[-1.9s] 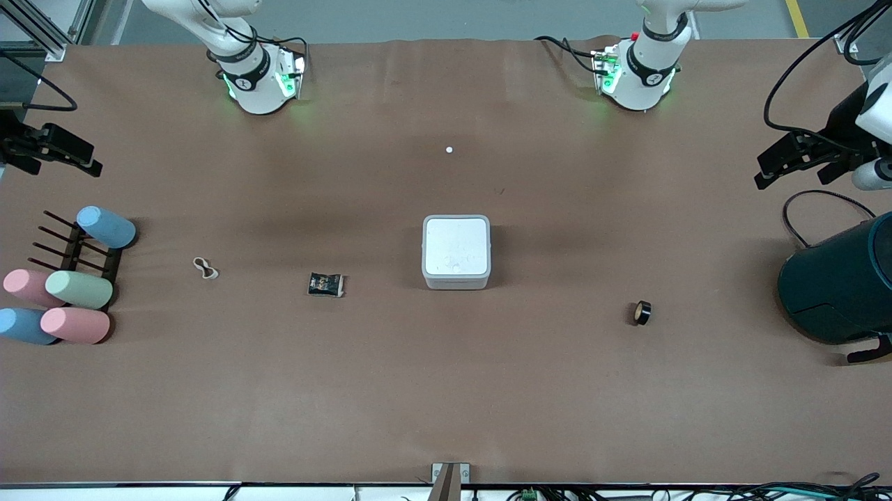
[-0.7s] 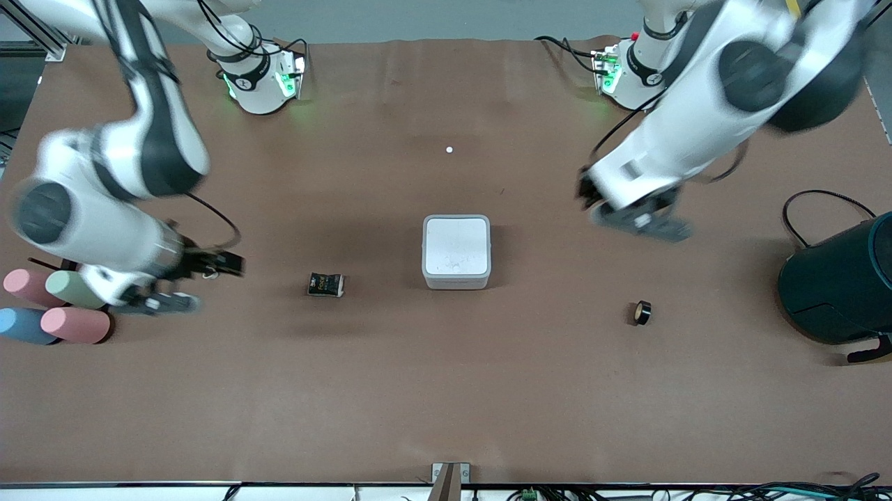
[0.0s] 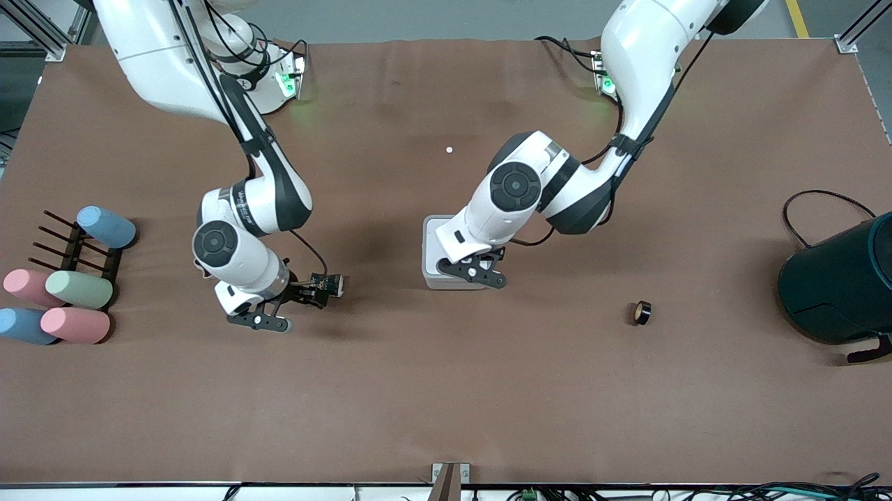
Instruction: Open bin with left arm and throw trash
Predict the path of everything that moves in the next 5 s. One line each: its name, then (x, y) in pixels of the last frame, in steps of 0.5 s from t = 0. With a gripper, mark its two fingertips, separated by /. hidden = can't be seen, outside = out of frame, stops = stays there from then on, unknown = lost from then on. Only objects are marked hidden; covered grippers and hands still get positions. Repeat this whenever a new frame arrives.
black packet: (326, 284) (326, 284) (326, 284) (329, 284) (352, 283) (386, 281) (408, 268) (430, 255) (445, 247) (440, 252) (437, 253)
small black round piece: (643, 312) (643, 312) (643, 312) (643, 312) (641, 311) (638, 309) (628, 306) (617, 304) (585, 293) (512, 264) (487, 256)
robot's left gripper: (463, 257)/(464, 257) (460, 260)/(460, 260) (514, 270)/(515, 270) (615, 303)/(633, 310) (626, 312)/(662, 333) (630, 311)/(659, 327) (643, 316)/(652, 320) (640, 318)/(648, 322) (581, 299)/(590, 302) (501, 265)/(510, 265) (478, 258)/(487, 257)
robot's right gripper: (284, 299)/(320, 305) (298, 292)/(333, 298) (304, 283)/(339, 289) (313, 280)/(342, 285) (326, 293)/(341, 299) (379, 281)/(396, 287) (430, 248)/(447, 251) (428, 248)/(450, 251) (419, 246)/(458, 251) (396, 260)/(435, 269) (265, 295)/(300, 311)

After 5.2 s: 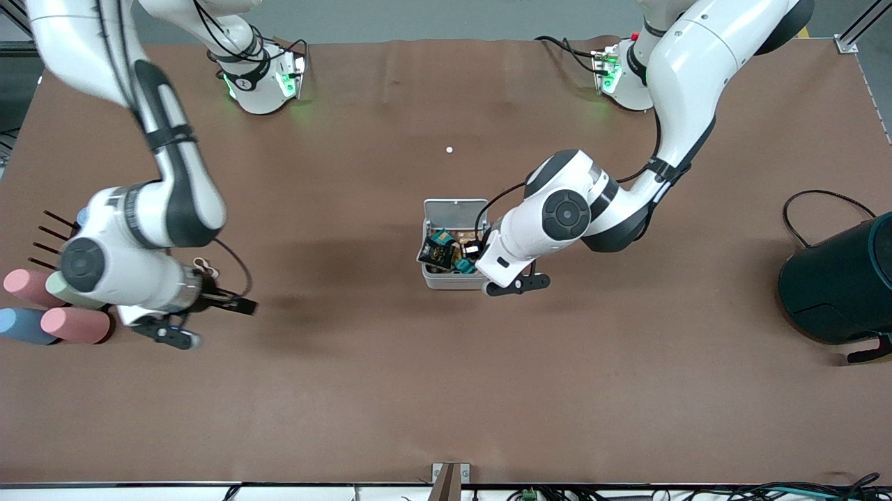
twisted whitish scrap: (206, 267) (206, 267) (206, 267) (206, 267) (200, 267) (225, 270) (320, 279) (415, 277) (449, 254) (457, 248) (458, 245)
robot's left gripper: (472, 256)/(481, 255) (473, 257)/(484, 255) (467, 260)/(502, 255) (520, 284)/(559, 272) (640, 282)/(685, 278) (757, 232)/(815, 233) (761, 187)/(823, 187) stops
robot's right gripper: (216, 295)/(251, 307) (154, 289)/(189, 288) (189, 278)/(222, 274) (193, 274)/(224, 269) (199, 272)/(206, 271) (202, 274)/(204, 274) (331, 279)/(333, 280) (417, 281)/(419, 283) (446, 255)/(448, 257) (433, 243)/(444, 250) (422, 234)/(454, 255)

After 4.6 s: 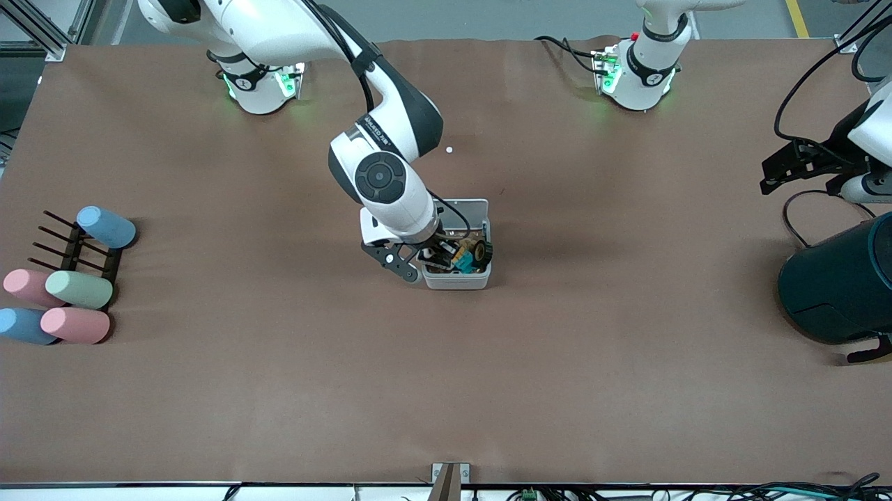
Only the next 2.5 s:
robot's right gripper: (430, 242)/(446, 252) (421, 235)/(454, 256) (350, 260)/(382, 288) (143, 229)/(184, 248) (13, 166)/(68, 166) (4, 177)/(65, 174)

